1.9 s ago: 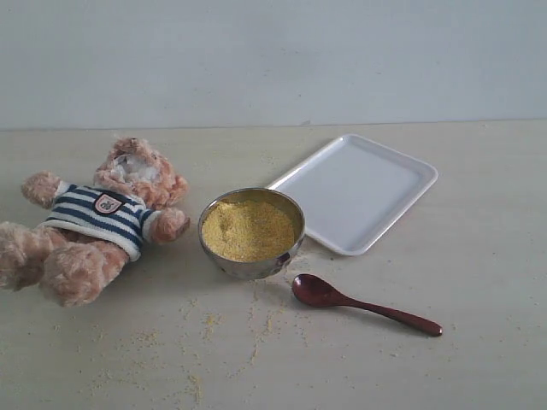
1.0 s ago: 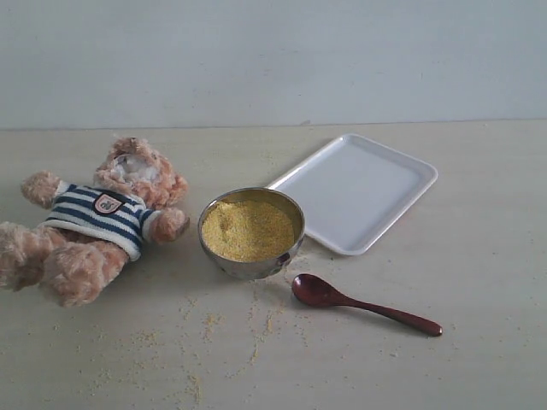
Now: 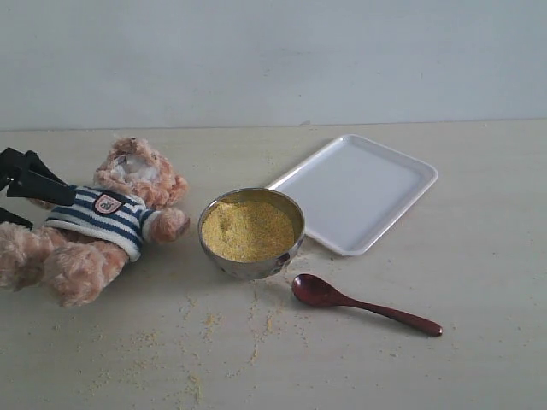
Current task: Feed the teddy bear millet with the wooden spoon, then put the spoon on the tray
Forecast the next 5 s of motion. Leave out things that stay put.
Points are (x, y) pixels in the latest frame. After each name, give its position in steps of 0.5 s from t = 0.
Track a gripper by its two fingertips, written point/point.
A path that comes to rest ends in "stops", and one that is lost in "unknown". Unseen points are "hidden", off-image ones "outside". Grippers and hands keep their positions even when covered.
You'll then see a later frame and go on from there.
teddy bear in striped sweater: (94, 221) (99, 222) (103, 222) (100, 216) (97, 210) (96, 215) (97, 235) stops
robot's left gripper: (38, 228)/(80, 198) (88, 226)/(128, 199) (114, 216)/(128, 208) (119, 206)/(132, 194) (114, 193)/(125, 179) (103, 212)/(112, 196) (107, 227)/(116, 211) stops
robot's right gripper: outside outside outside outside outside outside outside outside outside outside (532, 158)/(533, 157)

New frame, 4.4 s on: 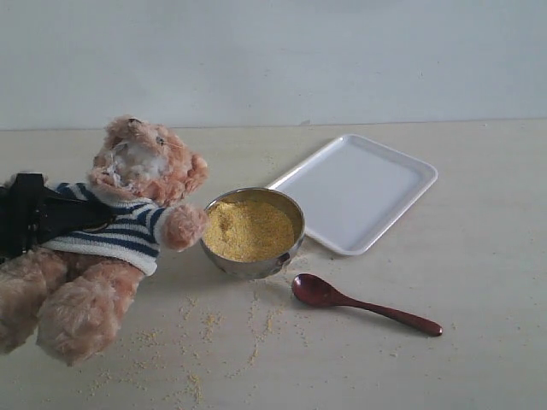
robot's right gripper: outside outside outside (445, 162)/(446, 161) (412, 237)/(414, 233) (379, 285)/(392, 255) (379, 317)/(392, 279) (382, 320)/(395, 283) stops

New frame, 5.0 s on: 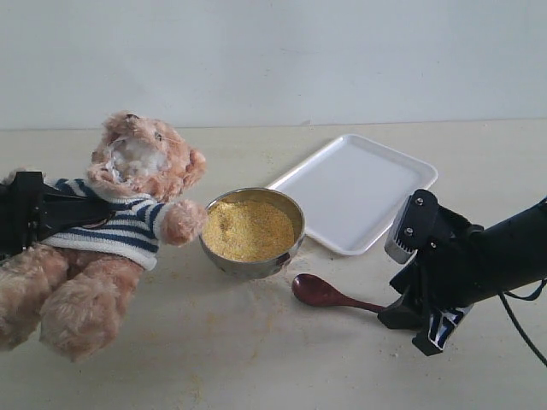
teddy bear in striped sweater: (97, 231) (97, 231) (97, 231) (97, 231) (97, 231) (97, 231) (97, 231) (95, 225) (94, 220) (89, 228) (88, 229)
dark red wooden spoon: (360, 304) (360, 304) (360, 303) (361, 303) (361, 301) (368, 285) (379, 261) (366, 159) (352, 57) (312, 154) (294, 194)
robot's left gripper: (106, 222)/(115, 208) (106, 222)/(115, 208) (106, 222)/(115, 208) (106, 222)/(115, 208) (106, 222)/(115, 208) (106, 222)/(115, 208) (106, 222)/(115, 208) (106, 220)/(115, 205) (102, 212)/(111, 197) (94, 220)/(105, 206) (93, 220)/(105, 206)
robot's right gripper: (382, 321)/(395, 286) (384, 327)/(396, 293) (384, 322)/(397, 289) (386, 319)/(398, 291) (389, 315)/(398, 293) (392, 310)/(396, 300) (405, 279)/(410, 269) (419, 201)/(427, 191) (378, 85)/(384, 72) (327, 174)/(324, 161) (318, 200)/(313, 187)

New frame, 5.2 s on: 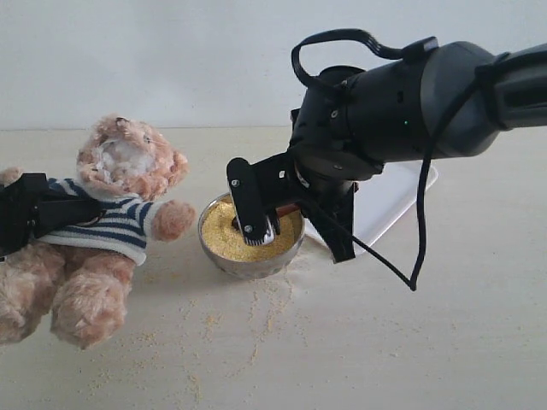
teddy bear in striped sweater: (88, 230) (88, 230) (88, 230) (88, 230) (88, 230) (89, 232) (93, 238) (96, 243) (98, 249) (97, 256) (97, 262)
dark red wooden spoon: (286, 209) (283, 217) (282, 225) (289, 220) (295, 216) (299, 211) (297, 204) (296, 197) (276, 184) (227, 160) (179, 137)
robot's left gripper: (93, 220)/(105, 207) (93, 220)/(105, 207) (93, 220)/(105, 207) (93, 220)/(105, 207) (93, 220)/(105, 207) (93, 220)/(105, 207) (94, 221)/(105, 205) (102, 267)/(110, 244) (108, 268)/(115, 243) stops
robot's right gripper: (316, 208)/(313, 196) (308, 219)/(306, 206) (307, 230)/(307, 217) (309, 231)/(310, 218) (316, 220)/(318, 207) (326, 221)/(327, 208) (315, 205)/(318, 193) (331, 202)/(334, 190) (319, 203)/(323, 192) (275, 138)/(280, 127) (214, 141)/(221, 130)

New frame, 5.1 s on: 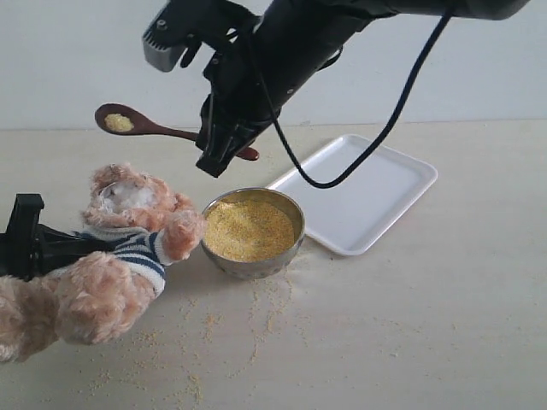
dark red wooden spoon: (169, 132) (163, 153) (161, 163) (161, 159) (160, 159) (159, 158) (159, 158) (158, 157) (156, 156) (155, 157) (175, 149)
robot's right gripper: (201, 148)/(207, 137) (199, 177)/(202, 164) (194, 172)/(194, 158) (205, 159)/(202, 145) (191, 151)/(185, 136) (200, 144)/(193, 130) (201, 145)/(195, 131) (200, 145)/(194, 131) (188, 135)/(180, 121) (189, 136)/(181, 122) (203, 144)/(198, 129)

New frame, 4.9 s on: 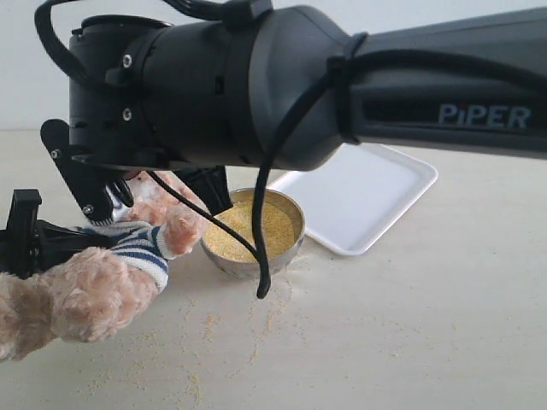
dark red wooden spoon: (155, 157) (258, 118) (285, 138) (293, 172) (300, 197) (289, 206) (282, 208) (279, 204) (276, 202) (296, 175) (248, 120)
robot's right gripper: (194, 137)/(187, 123) (286, 115)/(287, 100) (326, 153)/(325, 140) (313, 196)/(310, 184) (323, 197)/(321, 186) (312, 205)/(310, 193) (303, 210)/(303, 198) (305, 206)/(306, 194) (300, 206)/(301, 194) (318, 180)/(321, 169) (274, 129)/(279, 118)

